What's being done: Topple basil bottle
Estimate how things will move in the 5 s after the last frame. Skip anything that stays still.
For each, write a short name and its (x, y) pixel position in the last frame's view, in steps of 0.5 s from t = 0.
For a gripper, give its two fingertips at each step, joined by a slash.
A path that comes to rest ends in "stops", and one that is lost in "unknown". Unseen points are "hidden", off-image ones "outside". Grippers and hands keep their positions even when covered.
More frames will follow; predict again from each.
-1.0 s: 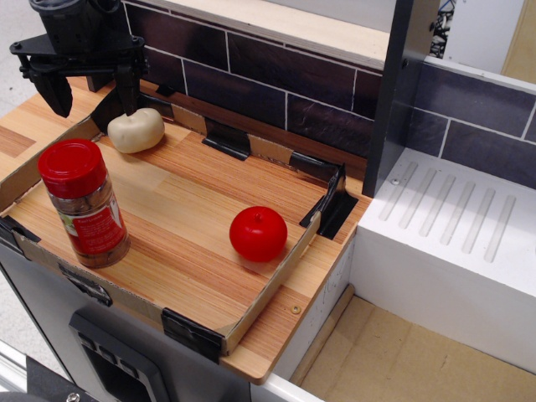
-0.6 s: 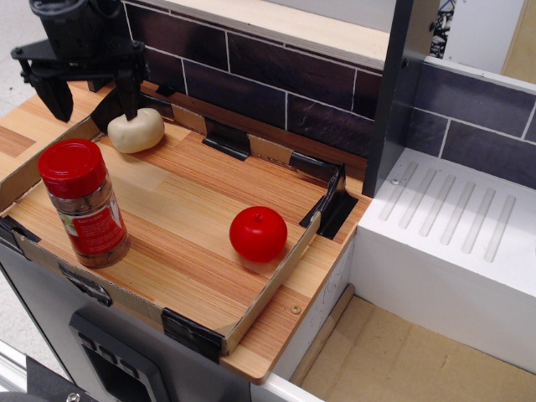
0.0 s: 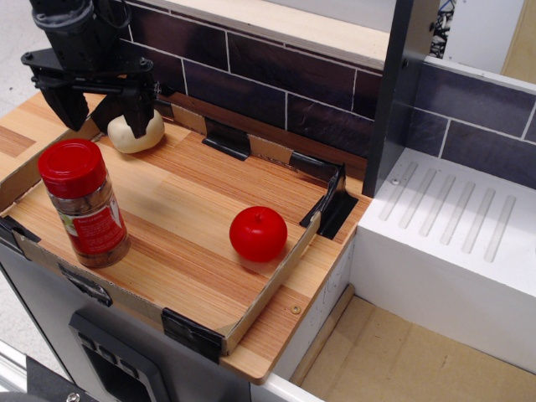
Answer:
basil bottle with red cap: (85, 204) (85, 204) (85, 204) (71, 206) (64, 209) (67, 205) (76, 180) (93, 177) (95, 189) (111, 196) (135, 189)
black robot gripper: (75, 130)/(139, 137) (59, 135)/(122, 153) (43, 150)/(105, 171) (29, 157)/(89, 183) (19, 178)/(81, 206) (19, 176)/(77, 196) (37, 142)/(99, 164) (69, 133)/(126, 163) (85, 142)/(137, 173) (102, 150)/(153, 174) (126, 148)/(181, 168)

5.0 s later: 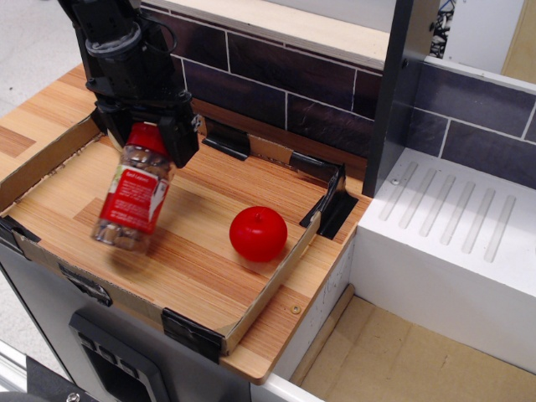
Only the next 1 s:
basil bottle with red cap: (135, 189) (143, 196) (151, 203)
black robot gripper: (126, 148)/(181, 168) (127, 144)/(186, 155) (129, 140)/(192, 143)

